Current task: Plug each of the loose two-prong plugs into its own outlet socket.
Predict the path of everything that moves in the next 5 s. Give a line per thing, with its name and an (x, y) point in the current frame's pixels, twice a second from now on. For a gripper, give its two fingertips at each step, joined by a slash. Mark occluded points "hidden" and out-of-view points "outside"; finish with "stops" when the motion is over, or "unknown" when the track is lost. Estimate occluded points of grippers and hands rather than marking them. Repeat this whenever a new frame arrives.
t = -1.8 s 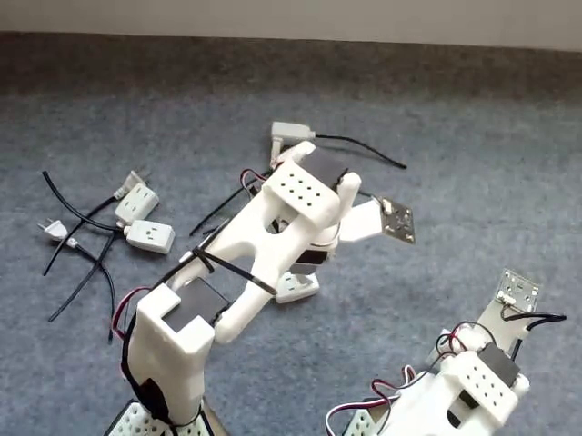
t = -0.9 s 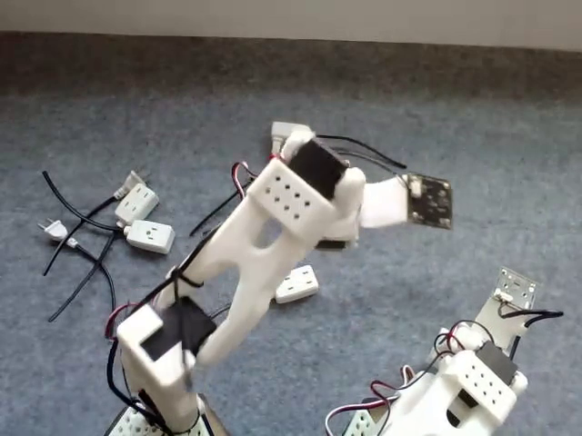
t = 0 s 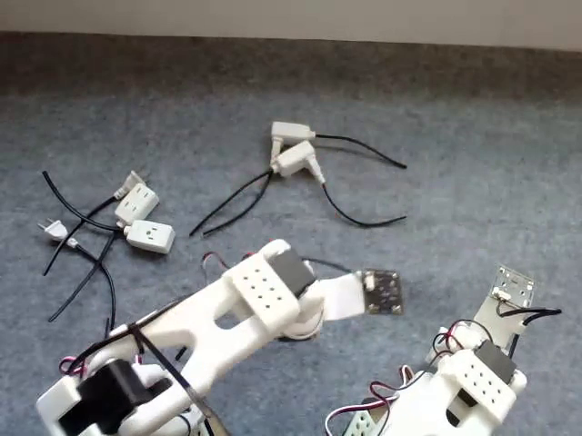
left gripper: (290, 302)/(296, 319) (266, 318)/(270, 335) (268, 317)/(273, 334) (273, 319)/(278, 336) (275, 318)/(281, 336) (277, 316)/(282, 333) (280, 316)/(286, 333) (293, 313)/(301, 329) (317, 293)/(328, 308) (341, 274)/(355, 288) (355, 259)/(372, 273)
right gripper: (456, 354)/(462, 358) (456, 354)/(462, 358) (456, 354)/(462, 358) (456, 354)/(462, 358) (456, 354)/(462, 358) (456, 354)/(462, 358) (456, 354)/(462, 358) (456, 354)/(462, 358) (456, 354)/(462, 358) (456, 354)/(462, 358) (470, 332)/(477, 336)

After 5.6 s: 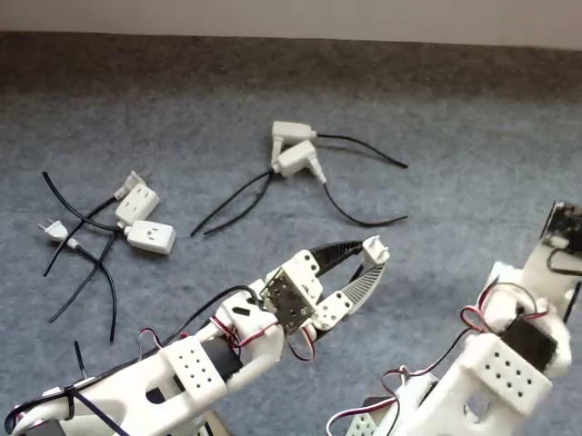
white two-prong plug with black cord: (374, 253) (375, 254) (367, 254) (364, 251) (362, 248) (358, 242) (343, 224) hidden hidden hidden hidden
left gripper: (364, 244)/(384, 259) (365, 245)/(384, 261) (358, 245)/(377, 259) (356, 242)/(375, 256) (356, 239)/(375, 253) (353, 233)/(372, 247) (337, 216)/(356, 229) (316, 214)/(335, 227) (293, 223)/(309, 235) (309, 230)/(319, 244) (311, 256)/(318, 270)
right gripper: (500, 289)/(507, 292) (429, 242)/(436, 243) (344, 237)/(351, 236) (352, 231)/(359, 230) (382, 223)/(389, 223) (415, 218)/(422, 218) (458, 222)/(465, 222) (462, 257)/(469, 258) (440, 312)/(447, 314) (440, 305)/(447, 307) (440, 305)/(447, 307)

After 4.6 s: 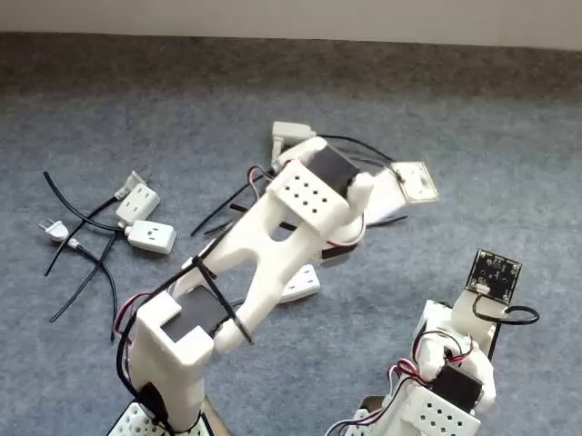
left gripper: (314, 237)/(323, 252) (310, 261)/(317, 275) (296, 250)/(305, 264) (302, 255)/(309, 269) (305, 262)/(312, 276) (301, 273)/(308, 287) (299, 274)/(306, 288) (299, 266)/(307, 280) (288, 267)/(297, 281) (285, 275)/(294, 290) (290, 260)/(299, 274)

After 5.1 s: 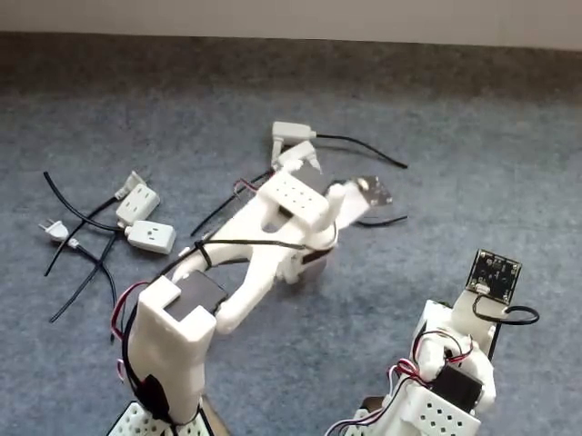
left gripper: (291, 255)/(300, 270) (288, 178)/(301, 191) (284, 141)/(302, 154) (279, 131)/(303, 146) (227, 145)/(255, 160) (145, 174)/(175, 190) (116, 193)/(145, 211) (121, 198)/(146, 216) (124, 189)/(146, 205) (122, 157)/(145, 173) (140, 131)/(162, 147)

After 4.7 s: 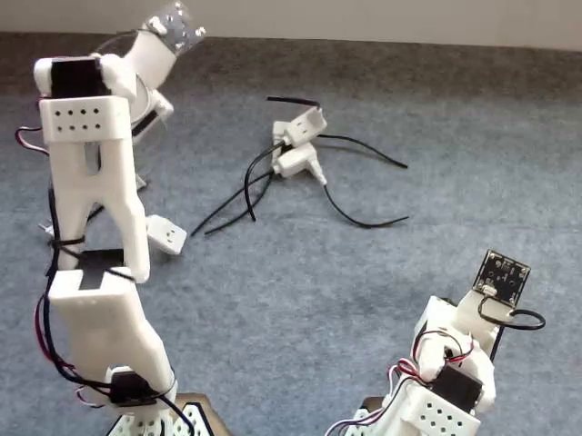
white outlet socket with black cord: (163, 233) (161, 241) (153, 247) (144, 252) stops
left gripper: (121, 140)/(143, 155) (152, 125)/(175, 142) (199, 174)/(219, 193) (250, 238)/(265, 260) (266, 263)/(284, 293) (191, 183)/(216, 203) (121, 154)/(139, 167) (109, 166)/(124, 178) (110, 179)/(128, 193) (106, 173)/(124, 187) (115, 187)/(133, 203)

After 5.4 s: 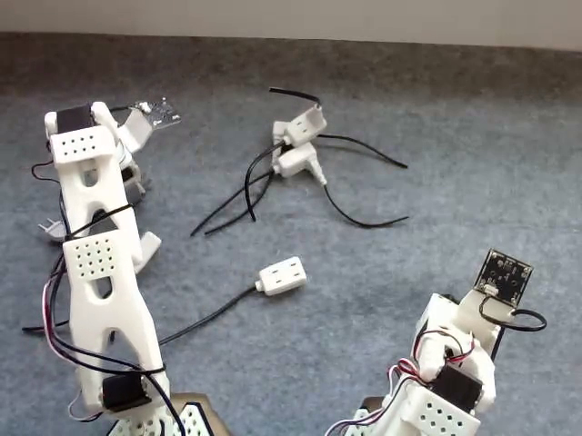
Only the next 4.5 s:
white two-prong plug with black cord: hidden hidden hidden hidden hidden hidden (351, 221) (370, 243) (372, 243) (366, 245)
left gripper: (118, 186)/(132, 202) (122, 184)/(134, 197) (115, 163)/(127, 175) (163, 163)/(177, 175) (211, 163)/(226, 175) (294, 212)/(308, 225) (339, 218)/(355, 230) (364, 238)/(381, 249) (366, 239)/(384, 250) (359, 241)/(376, 253)
right gripper: (444, 296)/(450, 298) (444, 296)/(450, 298) (444, 296)/(450, 298) (443, 296)/(449, 298) (442, 295)/(448, 297) (442, 295)/(448, 297) (442, 295)/(448, 297) (452, 272)/(459, 272) (401, 243)/(407, 243) (328, 247)/(335, 245)

